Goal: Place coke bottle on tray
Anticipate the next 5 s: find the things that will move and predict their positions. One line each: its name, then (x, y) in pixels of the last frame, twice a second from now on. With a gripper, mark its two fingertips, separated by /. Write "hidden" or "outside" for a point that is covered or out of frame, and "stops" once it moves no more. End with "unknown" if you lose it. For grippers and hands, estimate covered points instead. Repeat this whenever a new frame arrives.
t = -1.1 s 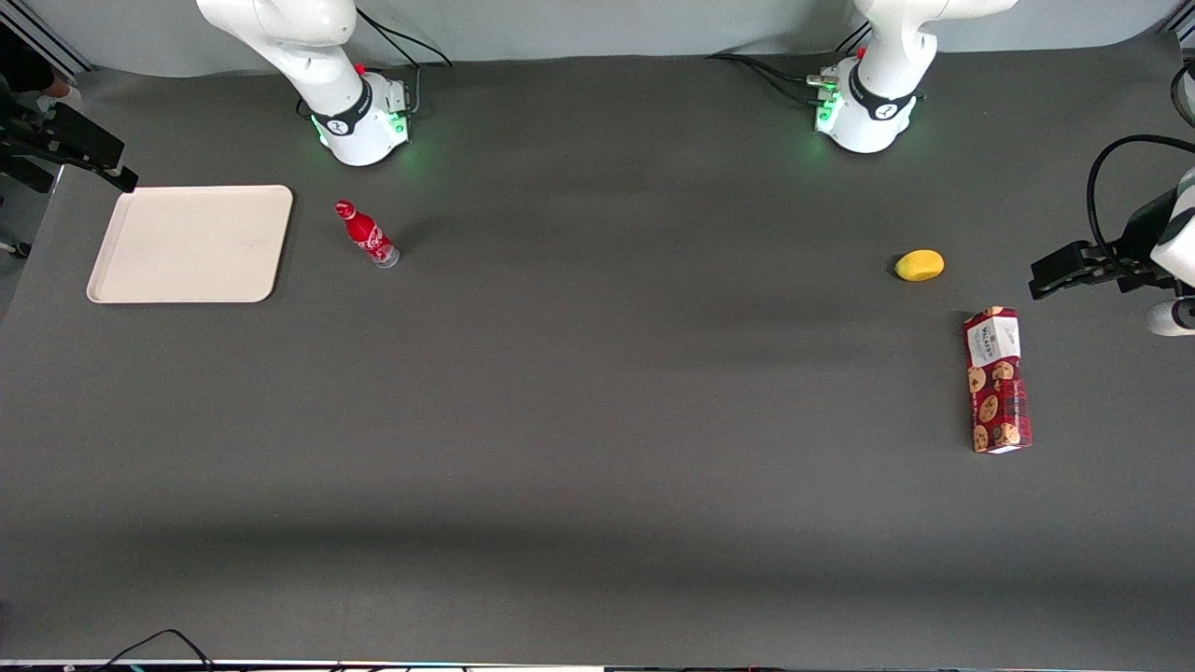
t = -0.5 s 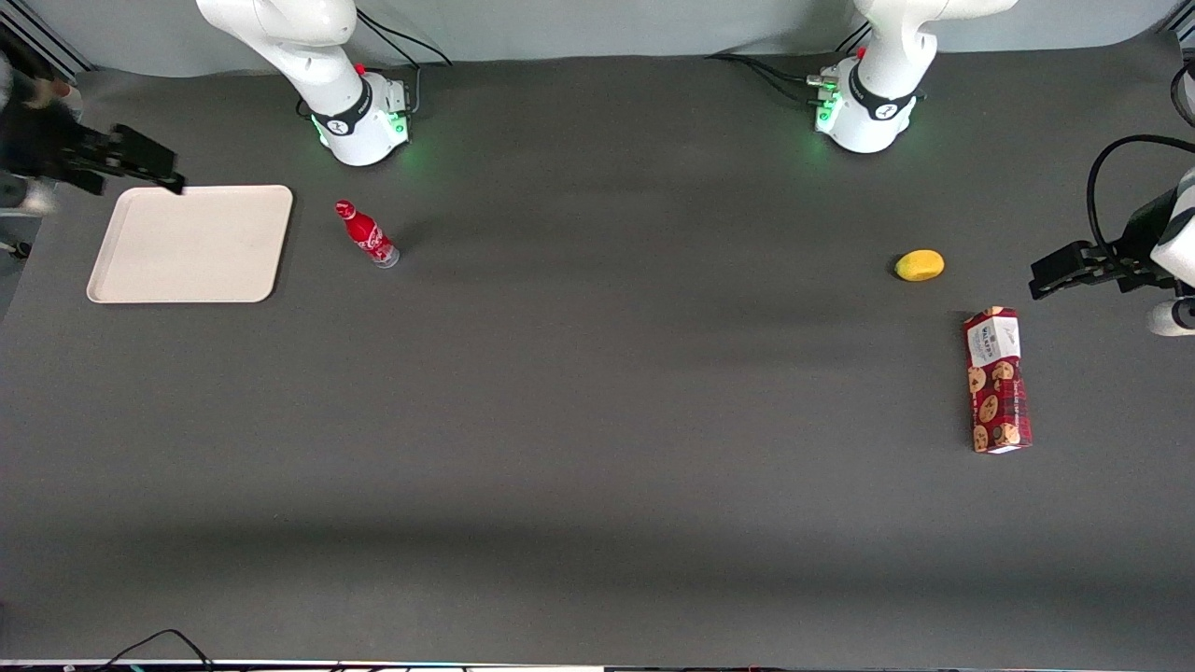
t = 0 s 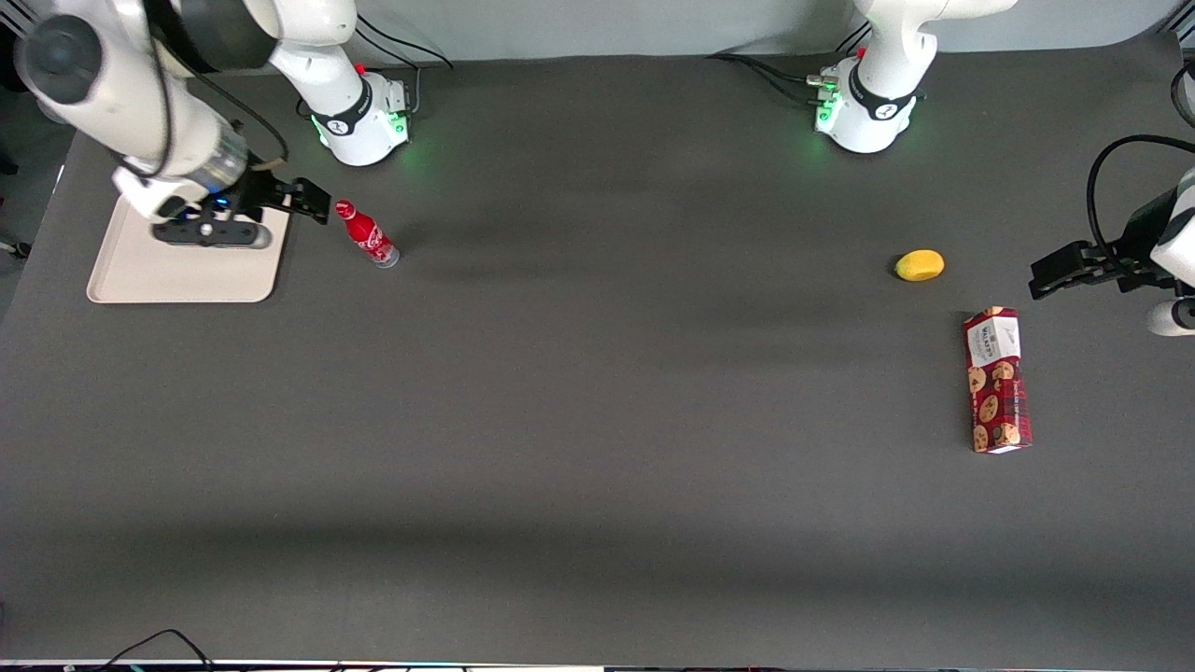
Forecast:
red coke bottle: (368, 235) (368, 235) (368, 235) (368, 235) (368, 235) (373, 237) (345, 223) (198, 174) (43, 147) (39, 213) (72, 245)
gripper: (266, 218)/(326, 220) (314, 235)/(364, 239) (320, 219)/(367, 226) (320, 211)/(361, 218) (336, 214)/(355, 217) (343, 214)/(360, 216) (316, 193)/(336, 194) (140, 135)/(165, 134) outside outside (24, 236)/(44, 233)

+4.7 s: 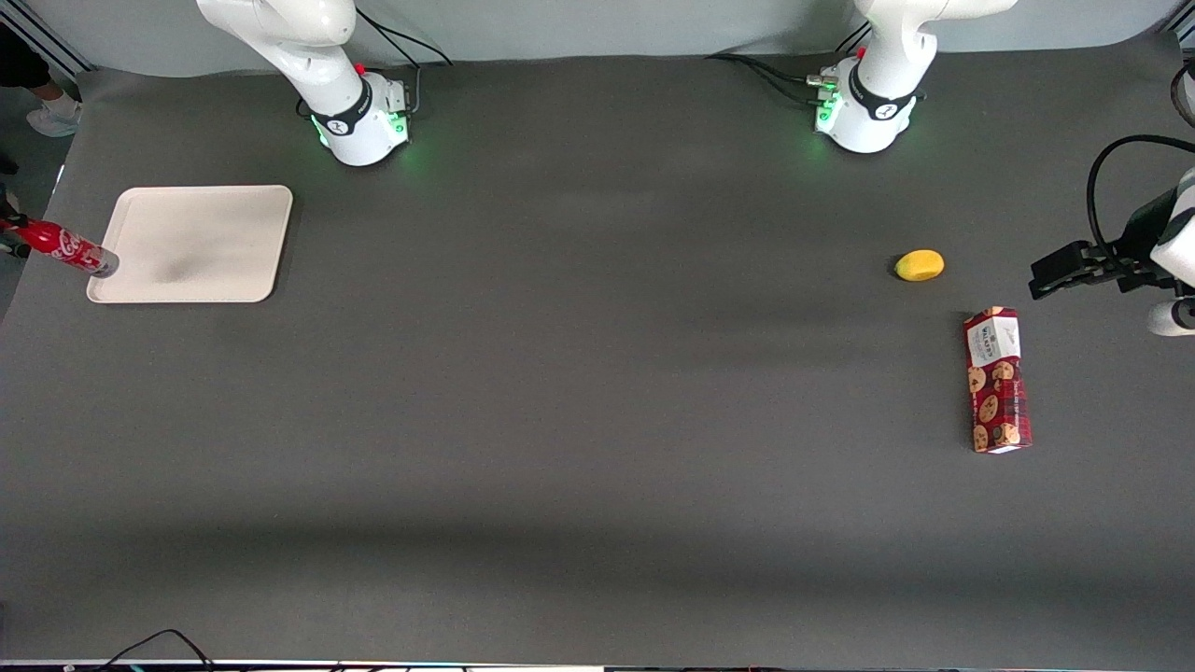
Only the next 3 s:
red coke bottle: (63, 245) (80, 245) (96, 246) stops
gripper: (3, 228)/(24, 224) (39, 239)/(58, 235) (43, 234)/(62, 230) (33, 236)/(73, 228) outside/(36, 234) outside/(32, 235) (70, 220)/(150, 205)

